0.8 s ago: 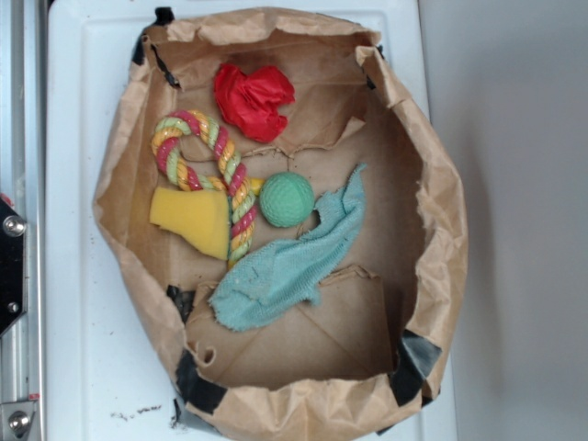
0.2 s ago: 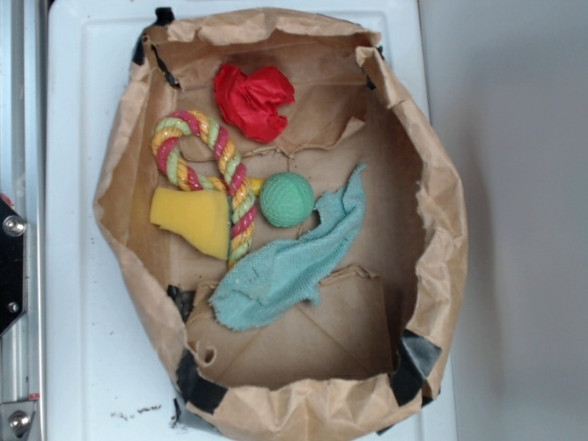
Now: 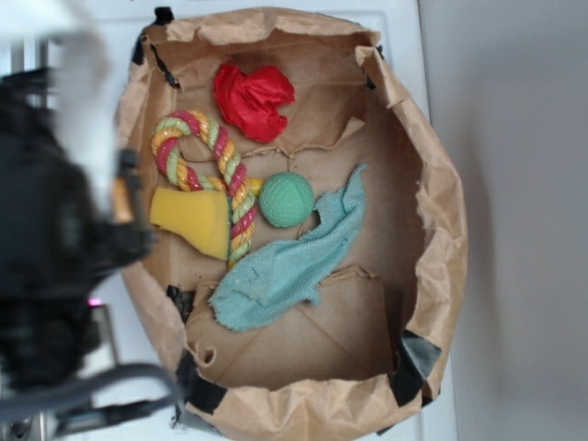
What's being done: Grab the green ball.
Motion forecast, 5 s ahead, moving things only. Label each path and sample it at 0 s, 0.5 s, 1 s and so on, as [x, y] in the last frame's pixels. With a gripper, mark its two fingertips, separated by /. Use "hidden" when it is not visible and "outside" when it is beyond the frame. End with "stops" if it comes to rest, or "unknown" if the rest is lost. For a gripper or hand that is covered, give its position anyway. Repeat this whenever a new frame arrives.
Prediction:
robot's right gripper: [113, 206]/[127, 345] [271, 154]/[276, 266] [308, 176]/[303, 280] [332, 196]/[319, 296] [338, 210]/[315, 305] [344, 216]/[297, 290] [351, 203]/[308, 276] [360, 178]/[319, 252] [359, 178]/[318, 249] [352, 189]/[311, 254] [348, 197]/[317, 246]

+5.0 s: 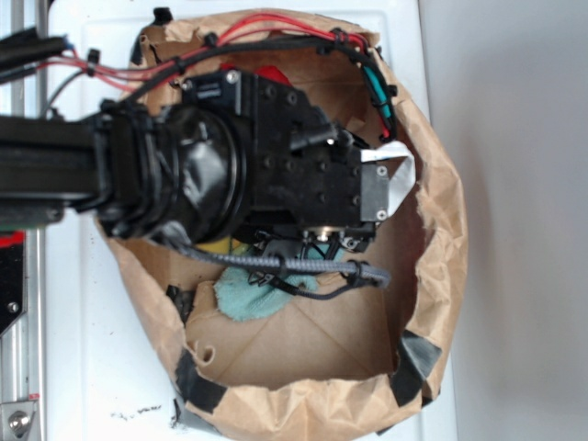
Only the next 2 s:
green ball: hidden hidden [263, 168] [261, 180] [260, 186]
robot's right gripper: [348, 197]/[317, 246] [337, 186]/[318, 228] [318, 144]/[322, 193] [312, 147]/[322, 203] [332, 153]/[339, 213]

